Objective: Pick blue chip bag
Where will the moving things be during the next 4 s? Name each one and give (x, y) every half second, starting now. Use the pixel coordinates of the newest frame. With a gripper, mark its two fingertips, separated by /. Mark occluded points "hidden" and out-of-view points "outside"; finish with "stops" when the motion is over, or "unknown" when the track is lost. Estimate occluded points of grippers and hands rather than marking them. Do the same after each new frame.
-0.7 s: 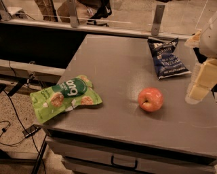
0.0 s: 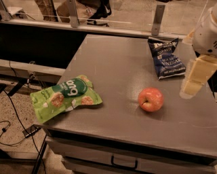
blue chip bag: (167, 59) (167, 59) (167, 59) (167, 59) (166, 59) (165, 59) (166, 56) (167, 51) (168, 46)
robot gripper: (185, 96)/(183, 41) (174, 84)/(175, 39) (162, 72)/(167, 37) (153, 64)/(161, 36) (154, 64)/(160, 44) (155, 63)/(159, 51) (157, 58)/(160, 50) (160, 52)/(162, 45) (162, 46)/(164, 39)

